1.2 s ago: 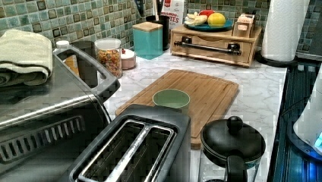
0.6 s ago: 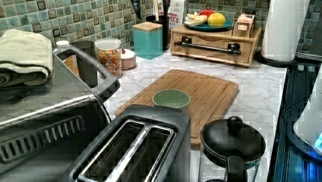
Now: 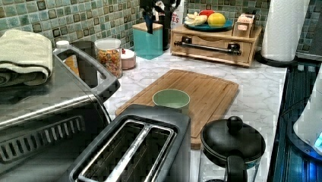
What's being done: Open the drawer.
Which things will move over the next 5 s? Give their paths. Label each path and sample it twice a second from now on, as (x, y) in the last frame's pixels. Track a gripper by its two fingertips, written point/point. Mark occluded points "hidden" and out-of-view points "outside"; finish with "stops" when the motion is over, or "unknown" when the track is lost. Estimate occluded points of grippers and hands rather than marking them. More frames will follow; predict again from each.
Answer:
wooden drawer with black handle: (214, 42) (214, 42) (214, 42) (214, 42) (214, 42) (214, 42) (214, 42) (214, 42) (213, 43) (210, 48) (205, 52)
black robot gripper: (150, 34)/(169, 25) (171, 40)/(183, 33) (181, 34)/(190, 27) (194, 43)/(203, 36) (195, 47)/(203, 39) (192, 51)/(200, 43) (194, 58)/(201, 50) (195, 62)/(203, 53) (192, 63)/(201, 55) (184, 68)/(196, 60) (178, 76)/(190, 67)

